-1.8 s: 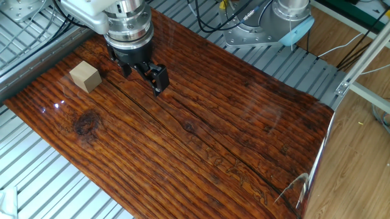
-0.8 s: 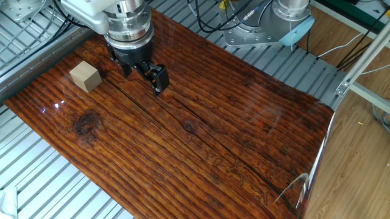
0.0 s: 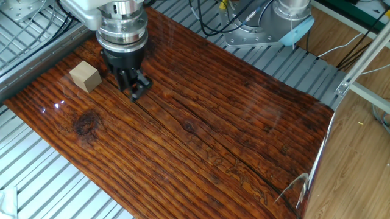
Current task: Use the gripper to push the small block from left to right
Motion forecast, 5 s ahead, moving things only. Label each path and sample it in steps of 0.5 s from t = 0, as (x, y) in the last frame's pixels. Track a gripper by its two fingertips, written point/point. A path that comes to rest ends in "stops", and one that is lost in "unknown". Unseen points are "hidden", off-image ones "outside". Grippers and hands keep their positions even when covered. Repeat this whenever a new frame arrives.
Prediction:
gripper: (131, 92)/(131, 92) (123, 96)/(123, 95) (124, 91)/(124, 90) (135, 98)/(135, 97) (135, 97)/(135, 97) (138, 83)/(138, 83) (126, 75)/(126, 75) (99, 65)/(99, 65) (81, 57)/(81, 57) (81, 55)/(81, 55) (74, 56)/(74, 55)

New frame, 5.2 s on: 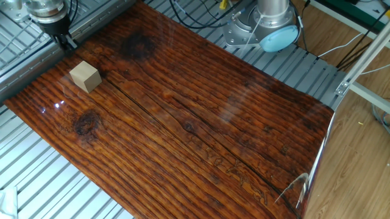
gripper: (71, 56)/(70, 56) (68, 60)/(68, 60) (68, 63)/(68, 63) (70, 65)/(70, 65) (72, 68)/(71, 68) (72, 70)/(72, 69) (74, 69)/(74, 69) (76, 69)/(75, 68) (77, 68)/(77, 68) stops

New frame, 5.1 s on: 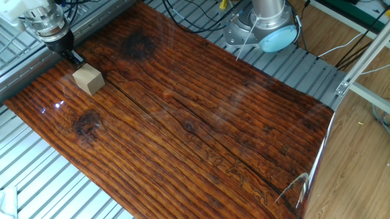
small wooden block: (89, 79) (91, 81) (93, 83) (96, 86) (99, 90) (102, 94) (105, 98) (109, 104) (113, 107) (117, 111) (122, 113)
gripper: (80, 71)/(80, 71) (82, 72)/(82, 72) (85, 74)/(85, 74) (87, 77)/(87, 76) (90, 80)/(90, 80) (93, 84)/(93, 84) (96, 88)/(96, 88) (100, 92)/(100, 92) (104, 96)/(104, 96) (109, 99)/(109, 99) (115, 102)/(115, 102)

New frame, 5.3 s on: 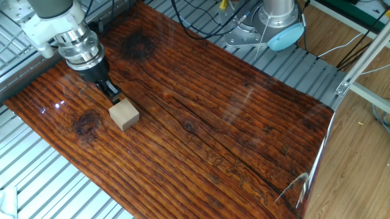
small wooden block: (124, 114) (124, 115) (124, 115) (124, 115) (124, 115) (124, 115) (124, 115) (124, 115) (127, 119) (132, 123) (138, 128)
gripper: (116, 103)/(116, 103) (115, 103)/(115, 103) (116, 103)/(116, 103) (108, 96)/(108, 95) (99, 92)/(99, 91) (94, 90)/(94, 90) (96, 93)/(96, 93) (105, 102)/(105, 102) (114, 107)/(113, 107) (120, 112)/(119, 112) (129, 120)/(129, 120)

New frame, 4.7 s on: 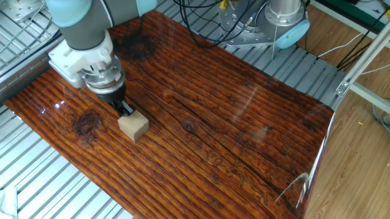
small wooden block: (133, 125) (141, 131) (148, 137) (156, 143) (161, 148) (167, 153) (174, 159) (182, 165) (187, 170) (193, 175) (195, 178)
gripper: (123, 115)/(123, 115) (133, 124)/(133, 123) (142, 130)/(142, 130) (147, 134)/(147, 133) (152, 137)/(152, 137) (158, 142)/(158, 142) (165, 148)/(165, 148) (172, 153)/(172, 153) (179, 158)/(179, 158) (184, 162)/(183, 161) (187, 165)/(187, 165)

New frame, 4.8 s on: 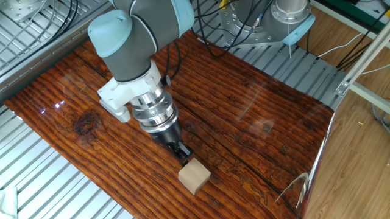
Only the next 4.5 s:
small wooden block: (194, 176) (197, 180) (199, 182) stops
gripper: (186, 163)/(185, 163) (188, 167)/(188, 167) (190, 170)/(190, 170) (193, 172)/(193, 172) (187, 169)/(187, 169) (155, 153)/(155, 153) (129, 149)/(129, 149) (115, 150)/(115, 150) (105, 149)/(105, 149) (109, 133)/(109, 133)

